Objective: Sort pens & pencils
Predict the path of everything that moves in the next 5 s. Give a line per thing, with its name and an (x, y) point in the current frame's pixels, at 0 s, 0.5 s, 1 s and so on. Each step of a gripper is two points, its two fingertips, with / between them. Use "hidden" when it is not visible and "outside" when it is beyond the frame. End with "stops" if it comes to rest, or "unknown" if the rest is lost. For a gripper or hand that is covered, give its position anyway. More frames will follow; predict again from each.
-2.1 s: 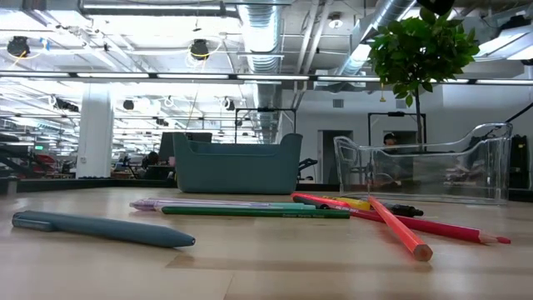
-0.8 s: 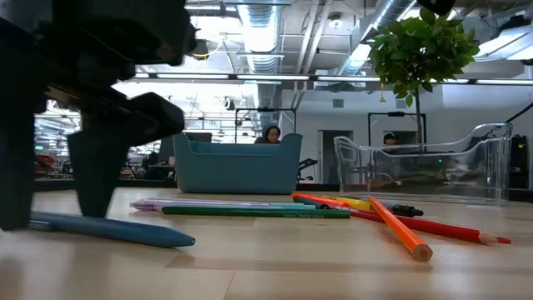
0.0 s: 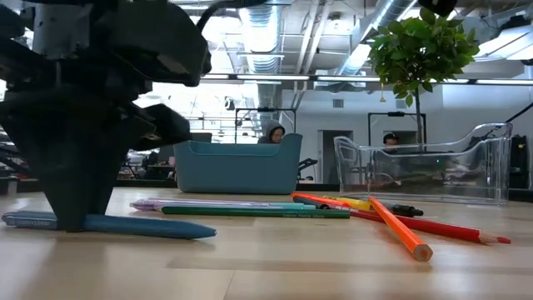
blue-gray pen: (109, 225) (135, 102) hidden hidden hidden hidden (406, 88) (414, 136) (409, 175) (409, 185) (409, 190)
robot's left gripper: (60, 235)/(54, 235) (217, 59)/(217, 57) outside outside outside outside outside (264, 1)/outside (262, 4)/outside (239, 35)/(246, 21) (202, 129)/(197, 122)
robot's right gripper: outside outside outside outside outside outside (354, 47)/(355, 49) (401, 148)/(402, 149) (396, 182)/(397, 182) (394, 154)/(398, 157) (398, 101)/(404, 109)

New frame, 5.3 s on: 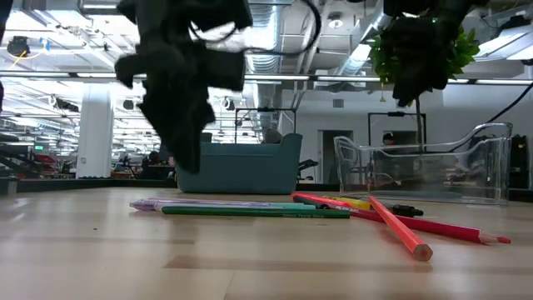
pink pen: (210, 202) (226, 162) (242, 123) (252, 99) hidden hidden hidden hidden (381, 80) (424, 159) (426, 181)
robot's left gripper: (195, 175)/(187, 173) (182, 210)/(175, 212) (191, 189)/(190, 189) (268, 34)/(268, 33) outside outside outside outside (276, 24)/(286, 13) (274, 28)/(283, 18) (265, 41)/(273, 30)
robot's right gripper: (399, 102)/(404, 110) (400, 104)/(406, 112) (397, 98)/(402, 108) (352, 16)/(353, 35) outside outside outside outside (382, 85)/(382, 86) (420, 165)/(421, 166) (421, 184)/(423, 184)

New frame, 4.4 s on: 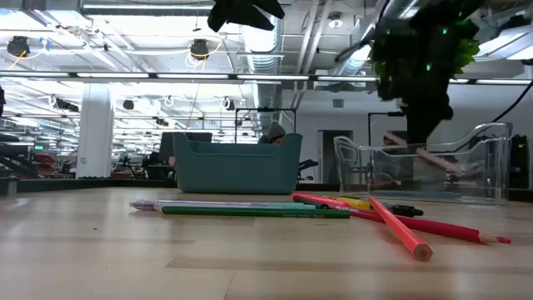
pink pen: (423, 154) (426, 179) (423, 186) (420, 194) stops
green pencil: (253, 212) (253, 212) (253, 212) (253, 212) (253, 212) (253, 212) (253, 212) (255, 212) (263, 186) (277, 142) (142, 206)
mint green pen: (250, 206) (250, 206) (250, 206) (250, 206) (250, 206) (250, 206) (250, 206) (250, 206) (245, 205) (236, 203) (236, 203)
robot's left gripper: (275, 27)/(284, 16) (268, 36)/(277, 26) (228, 61)/(231, 48) (191, 80)/(186, 60) (181, 144)/(174, 125) (185, 185)/(178, 181) (186, 193)/(177, 193) (184, 214)/(175, 217) (168, 230)/(167, 231) (201, 145)/(201, 144) (219, 70)/(219, 70)
robot's right gripper: (416, 156)/(416, 156) (421, 184)/(423, 184) (410, 161)/(419, 165) (406, 131)/(414, 138) stops

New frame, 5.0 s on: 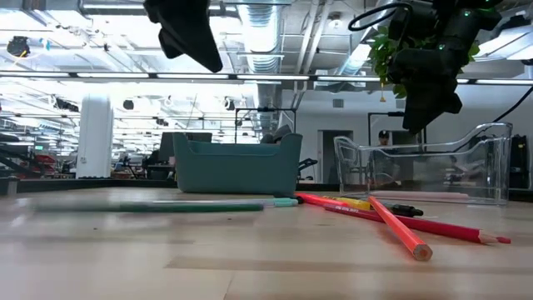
green pencil: (142, 206) (131, 213) (125, 217) (124, 216) (130, 186) (181, 103) (233, 68) (221, 137) hidden hidden hidden
robot's left gripper: (219, 70)/(219, 70) (122, 101)/(119, 83) (116, 197)/(126, 185) (94, 235)/(99, 237) (90, 219)/(90, 219) (178, 94)/(178, 93) (228, 66)/(228, 66) (218, 140)/(218, 140) (216, 168)/(216, 170) (241, 115)/(242, 109) (258, 130)/(264, 125)
robot's right gripper: (409, 133)/(415, 138) (407, 131)/(415, 138) (405, 130)/(413, 137) (406, 129)/(413, 137) (406, 129)/(413, 137) (397, 126)/(404, 134) (391, 123)/(398, 131) stops

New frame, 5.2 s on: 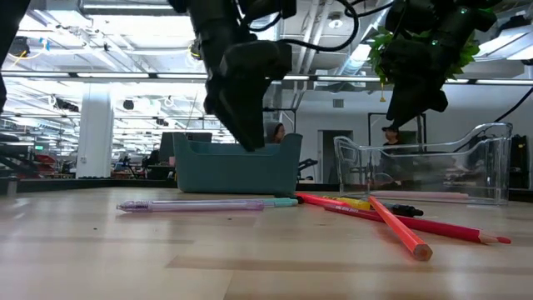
mint green pen: (236, 203) (236, 203) (233, 203) (231, 203) (259, 104) hidden hidden hidden hidden hidden (377, 75)
robot's left gripper: (253, 150)/(260, 147) (244, 171)/(253, 171) (236, 200)/(243, 203) (219, 221)/(220, 221) (255, 137)/(256, 136) outside outside outside outside outside (248, 17)/(260, 4)
robot's right gripper: (392, 124)/(398, 131) (392, 124)/(398, 131) (393, 124)/(399, 132) (393, 124)/(399, 132) (390, 121)/(395, 129) (330, 32)/(330, 50) outside outside outside outside (374, 85)/(374, 86)

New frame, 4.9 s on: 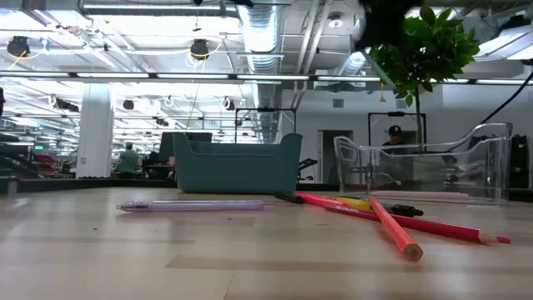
mint green pen: (371, 61) (401, 131) (426, 188) stops
translucent purple pen: (191, 206) (191, 206) (191, 206) (191, 206) (191, 206) (191, 206) (223, 107) hidden hidden hidden hidden
robot's left gripper: (255, 5)/outside (231, 31)/(241, 18) (218, 25)/(227, 10) (202, 126)/(204, 119) (226, 184)/(231, 181) (189, 227)/(189, 229) (241, 127)/(242, 126) outside outside outside outside
robot's right gripper: (355, 56)/(356, 57) (408, 156)/(410, 156) (408, 161)/(413, 162) (386, 121)/(393, 127) (391, 120)/(397, 127) (391, 118)/(396, 126) (358, 62)/(362, 83) outside outside outside outside

